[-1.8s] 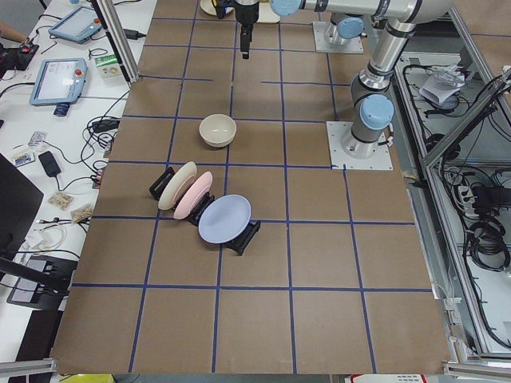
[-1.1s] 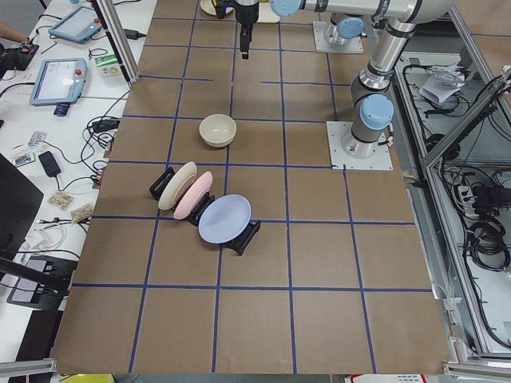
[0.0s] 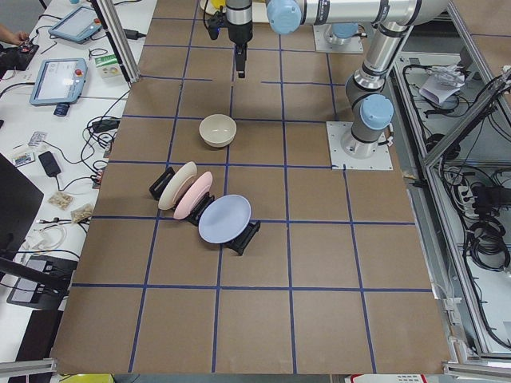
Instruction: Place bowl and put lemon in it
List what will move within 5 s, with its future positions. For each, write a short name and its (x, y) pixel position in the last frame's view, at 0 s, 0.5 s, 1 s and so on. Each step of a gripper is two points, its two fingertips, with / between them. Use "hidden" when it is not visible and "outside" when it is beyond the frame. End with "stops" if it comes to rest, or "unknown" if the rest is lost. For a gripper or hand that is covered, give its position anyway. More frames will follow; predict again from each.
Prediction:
cream bowl: (217, 130) (217, 130) (217, 130) (217, 130) (218, 130) (219, 130) (220, 130) (220, 120) (221, 105) (223, 92) (228, 82)
robot's left gripper: (242, 78)/(244, 62) (230, 114)/(229, 96) (220, 136)/(219, 118) (221, 150)/(221, 132) (223, 153)/(223, 138) (223, 147)/(223, 147) (223, 147)/(223, 147) (221, 143)/(221, 143) (218, 124)/(218, 124) (226, 96)/(226, 96) (236, 78)/(236, 78)
robot's right gripper: outside outside outside outside outside outside (220, 3)/outside (220, 6)/outside (220, 2)/outside outside outside

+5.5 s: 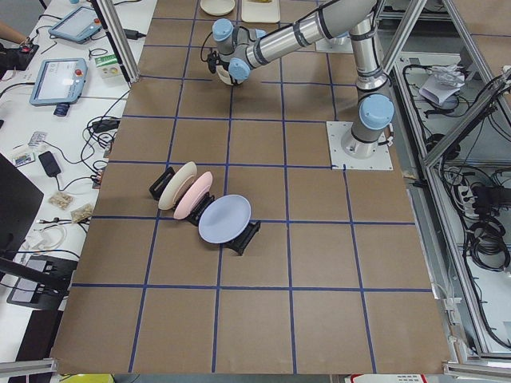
yellow lemon: hidden (216, 2) (219, 14) (222, 33) (226, 51) (229, 62) (231, 66) (232, 70) stops
robot's left gripper: (236, 84)/(236, 84) (233, 86)/(231, 75) (234, 61)/(232, 45) (249, 45)/(249, 29) (245, 56)/(246, 39) (247, 62)/(249, 46) stops
robot's right gripper: outside (220, 5)/outside (221, 18)/(223, 12) (224, 38)/(226, 32) (228, 59)/(230, 52) (232, 67)/(234, 60) (234, 71)/(236, 63) (234, 72)/(236, 63) (231, 62)/(234, 50) (233, 25)/(237, 14) outside

